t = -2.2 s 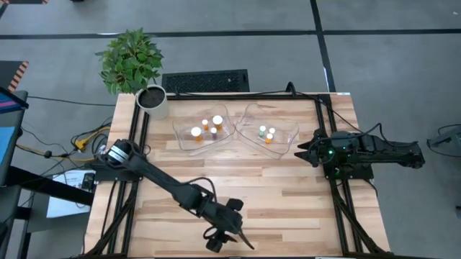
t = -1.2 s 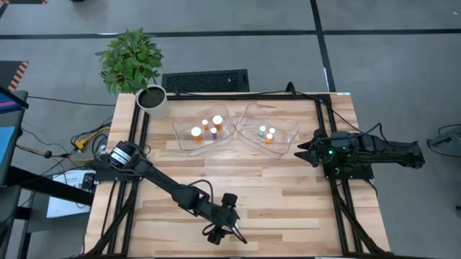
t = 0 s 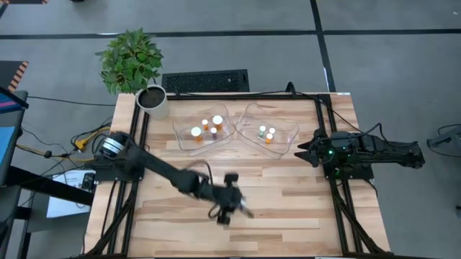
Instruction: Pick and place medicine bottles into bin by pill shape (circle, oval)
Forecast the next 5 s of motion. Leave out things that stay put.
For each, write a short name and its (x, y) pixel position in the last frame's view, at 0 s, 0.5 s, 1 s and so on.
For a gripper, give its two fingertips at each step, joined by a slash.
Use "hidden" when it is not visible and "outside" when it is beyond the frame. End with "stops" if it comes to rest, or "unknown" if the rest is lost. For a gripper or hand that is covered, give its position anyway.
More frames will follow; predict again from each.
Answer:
small orange bottle with white cap: (243, 206) (257, 142) (263, 134) (261, 133) (261, 135) stops
robot's left gripper: (245, 202)/(244, 209) (257, 134)/(260, 140) (263, 129)/(266, 134) (260, 132)/(263, 137) (261, 132)/(264, 136) (261, 133)/(264, 137) (261, 133)/(264, 137) (261, 132)/(264, 138) (261, 129)/(265, 135) (260, 119)/(262, 127) (212, 128)/(212, 137)
robot's right gripper: (294, 154)/(297, 147) (294, 154)/(297, 147) (294, 154)/(297, 147) (294, 154)/(297, 147) (294, 154)/(297, 147) (294, 154)/(297, 147) (294, 154)/(297, 147) (294, 154)/(297, 147) (294, 154)/(297, 147) (293, 151)/(297, 144) (295, 144)/(294, 131)

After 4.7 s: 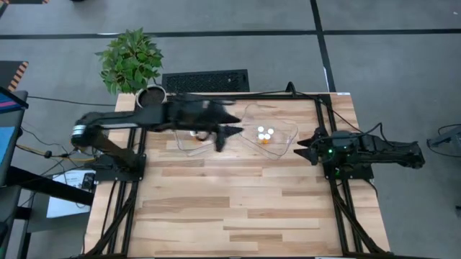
robot's left gripper: (244, 120)/(246, 127) (204, 139)/(204, 147) (191, 150)/(190, 156) (187, 150)/(185, 157) (182, 143)/(182, 149) stops
robot's right gripper: (293, 151)/(297, 144) (294, 144)/(294, 131) (291, 145)/(291, 132) (298, 136)/(298, 123) (290, 141)/(290, 130) stops

